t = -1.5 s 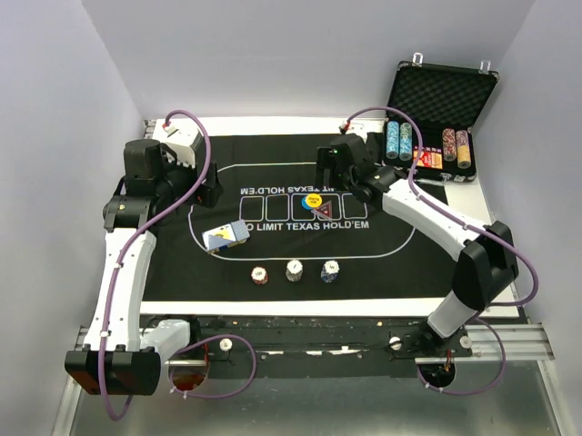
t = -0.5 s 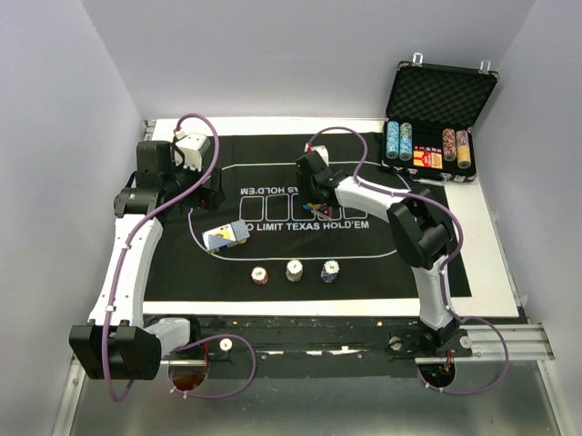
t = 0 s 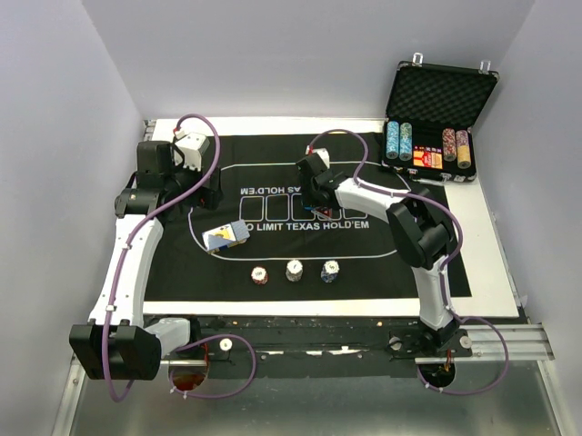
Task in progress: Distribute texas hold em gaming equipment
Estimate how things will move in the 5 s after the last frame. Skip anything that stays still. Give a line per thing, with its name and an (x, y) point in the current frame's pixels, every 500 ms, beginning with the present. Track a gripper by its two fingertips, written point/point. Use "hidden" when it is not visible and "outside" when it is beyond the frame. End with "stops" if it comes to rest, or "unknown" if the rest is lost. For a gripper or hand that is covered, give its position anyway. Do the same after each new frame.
yellow big blind button: hidden hidden hidden (364, 173) (364, 173) (359, 171) (339, 165) (322, 161) hidden hidden (318, 161)
robot's right gripper: (309, 201)/(323, 199) (309, 191)/(322, 190) (318, 159)/(332, 159) (349, 160)/(372, 164) (354, 162)/(377, 167) (353, 170)/(371, 175) (327, 158)/(343, 162) (301, 155)/(325, 159) (307, 173)/(333, 173) (300, 201)/(320, 199) (291, 206)/(305, 203)

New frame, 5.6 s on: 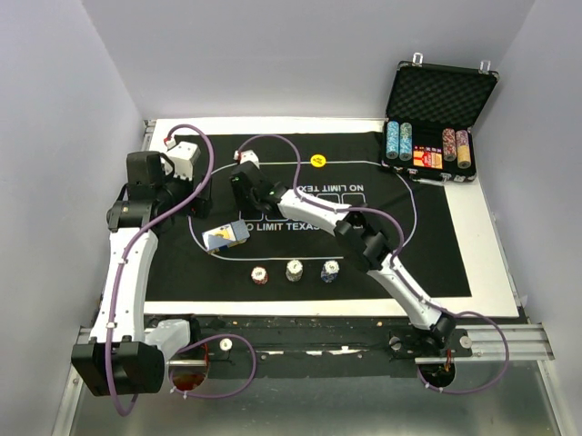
blue small blind button: hidden (216, 208) (206, 216) (206, 216) (206, 216) (206, 216) (206, 216) (206, 216) (206, 216) hidden hidden
red triangular marker: hidden (324, 211) (324, 211) hidden hidden hidden hidden hidden (383, 246) stops
robot's left gripper: (180, 194)/(211, 203) (173, 196)/(204, 204) (172, 198)/(204, 205) (173, 197)/(204, 205) (175, 197)/(206, 204) (175, 197)/(206, 204) (176, 197)/(206, 205) (181, 198)/(210, 208) (203, 218)/(224, 233) (217, 228)/(231, 248) (217, 226)/(230, 248)
robot's right gripper: (237, 203)/(250, 199) (209, 207)/(221, 204) (199, 214)/(216, 210) (271, 180)/(291, 176) (300, 209)/(315, 206) (319, 211)/(330, 209) (347, 230)/(354, 230) (365, 248)/(375, 250) (348, 217)/(363, 218) (346, 217)/(360, 219) (344, 218)/(358, 220)

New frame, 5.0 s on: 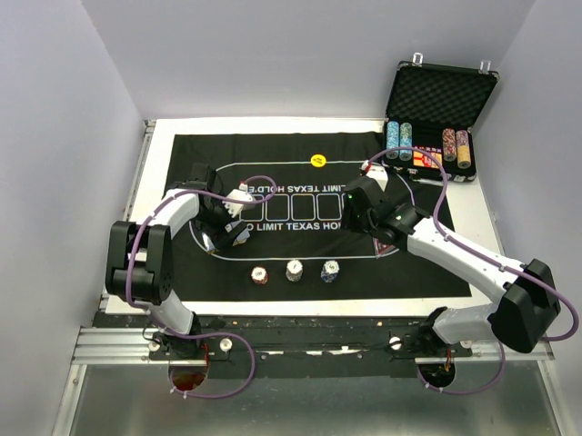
blue playing card box: (226, 236) (223, 245) (216, 255) (208, 261) stops
robot's left gripper: (217, 226)/(230, 247) (218, 232)/(227, 249) (203, 248)/(213, 266) (182, 255)/(198, 278) (179, 217)/(201, 238) (185, 213)/(209, 231) (186, 212)/(211, 229) (186, 213)/(211, 230) (186, 214)/(211, 231) (185, 213)/(210, 229) (181, 213)/(207, 228)
robot's right gripper: (344, 218)/(358, 220) (341, 218)/(356, 219) (330, 217)/(344, 217) (277, 237)/(293, 230) (253, 272)/(275, 258) (252, 281)/(272, 266) (253, 279)/(266, 269) (253, 276)/(265, 267) (254, 276)/(264, 268) (250, 269)/(260, 262) (248, 261)/(259, 253)

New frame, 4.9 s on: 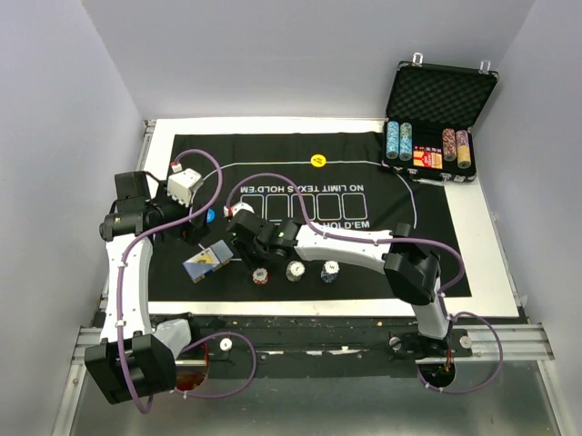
robot's right gripper: (248, 264)/(258, 256) (228, 219)/(238, 213) (224, 229)/(233, 223) (215, 225)/(231, 215) (234, 223)/(256, 210) (247, 268)/(266, 251) (250, 278)/(267, 262) (253, 280)/(266, 267) (256, 279)/(265, 271) (258, 279)/(267, 271) (254, 267)/(264, 258)

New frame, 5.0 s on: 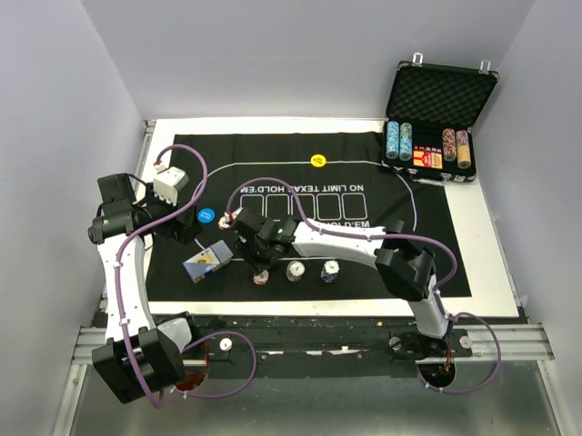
robot's right gripper: (254, 269)/(263, 261) (293, 196)/(304, 192) (324, 171)/(335, 170) (326, 175)/(337, 174) (322, 173)/(344, 172) (263, 215)/(286, 203) (252, 265)/(272, 247) (252, 283)/(271, 264) (254, 282)/(268, 268) stops

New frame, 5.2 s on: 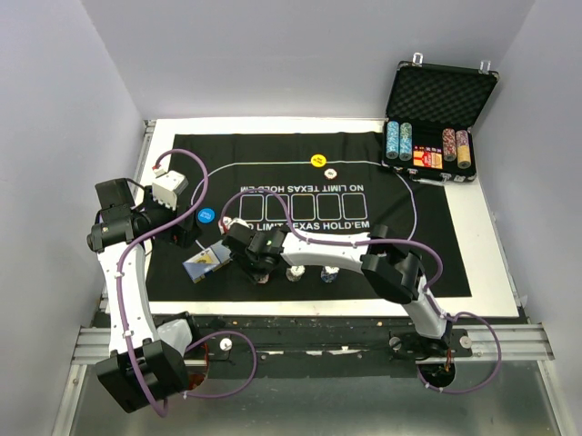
red and white poker chips: (261, 276) (261, 276) (261, 276) (261, 276) (262, 274) (279, 256) (304, 243) (332, 241) (359, 246) (366, 251) (366, 251)
red and white poker chip: (261, 278) (261, 278) (261, 278) (261, 278) (262, 275) (275, 264) (282, 259) stops
robot's right gripper: (254, 276)/(263, 268) (256, 277)/(265, 268) (257, 279)/(266, 270) (255, 280)/(266, 268) (257, 277)/(266, 268) (273, 255)/(282, 247) (296, 242)/(305, 236) (329, 238)/(340, 235) (360, 247)/(374, 245) (307, 216)/(328, 211) (278, 256)/(296, 243)

